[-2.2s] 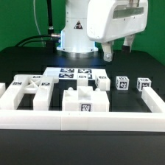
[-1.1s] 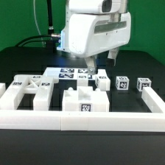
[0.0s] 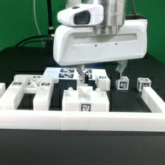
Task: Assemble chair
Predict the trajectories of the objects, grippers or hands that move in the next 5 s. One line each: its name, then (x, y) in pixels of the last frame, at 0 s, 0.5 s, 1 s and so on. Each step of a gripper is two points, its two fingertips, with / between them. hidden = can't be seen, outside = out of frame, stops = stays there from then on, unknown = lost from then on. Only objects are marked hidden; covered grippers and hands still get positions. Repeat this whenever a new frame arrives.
white chair seat: (86, 101) (86, 101) (86, 101) (83, 100) (92, 102) (108, 105) (124, 107) (127, 107) stops
gripper: (86, 83)/(114, 80) (86, 94)/(114, 95) (88, 101)/(114, 101) (100, 101)/(103, 101) (102, 101)/(104, 101) (128, 107)/(129, 107) (142, 108)/(144, 108) (143, 108)/(146, 108) (126, 91)/(154, 90) (109, 73)/(138, 71) (93, 77)/(119, 75)

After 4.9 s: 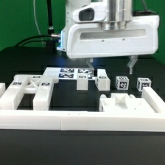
white chair leg: (103, 82) (103, 82) (103, 82) (103, 82) (103, 82) hidden hidden hidden (110, 63) (111, 65) (114, 67)
gripper: (95, 76)/(122, 74) (93, 77)/(119, 75) (93, 77)/(117, 77) (94, 79)/(118, 78) (92, 79)/(116, 78) (91, 84)/(114, 83) (97, 83)/(107, 82) (100, 71)/(111, 70) (102, 73)/(113, 72) (104, 67)/(117, 66) (108, 59)/(121, 58)

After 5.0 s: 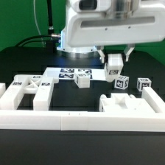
white chair seat: (127, 107) (127, 107) (127, 107) (127, 107) (127, 107) (127, 107) (126, 107) (129, 107) (130, 107) stops
white chair leg: (114, 67) (122, 69) (130, 70) (140, 77) (147, 82) (148, 85) (148, 91) (150, 93) stops
gripper: (108, 59)/(121, 58) (108, 54)/(123, 53) (124, 58)/(139, 58) (139, 65)/(153, 64) (143, 73)/(157, 72) (142, 74)/(156, 73) (140, 80)/(153, 79) (144, 81)/(158, 80) (136, 79)/outside (135, 76)/outside (133, 80)/(162, 77)

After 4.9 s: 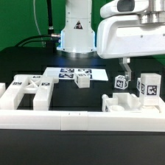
white chair seat: (130, 107) (130, 107) (132, 107) (133, 107) (135, 107) stops
white chair leg: (150, 93) (150, 93) (151, 93) (152, 93) (153, 93) (154, 93) stops
gripper: (133, 80)/(163, 77) (138, 82)/(159, 79) (142, 81)/(155, 80) (146, 81)/(161, 81) (148, 80)/(160, 82) (140, 81)/outside (137, 82)/outside (142, 82)/outside (147, 81)/outside (149, 81)/(163, 80) (147, 81)/(163, 81)

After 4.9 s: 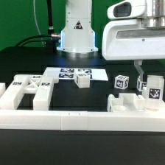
gripper: (147, 81)/(163, 81) (148, 81)/(162, 82) (151, 81)/(160, 83) (146, 81)/outside (140, 82)/outside (140, 83)/outside (149, 83)/(164, 82) (149, 83)/(163, 82) (147, 83)/(162, 84) (147, 83)/(159, 84) (150, 83)/(158, 85)

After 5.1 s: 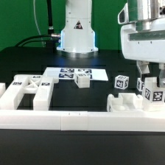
gripper: (149, 82)/(159, 85) (142, 82)/outside (140, 84)/outside (140, 86)/outside (146, 86)/(164, 85) (147, 86)/(162, 87) (147, 85)/(161, 88) (151, 85)/(158, 88) (151, 84)/(160, 89) (142, 84)/outside (138, 84)/outside

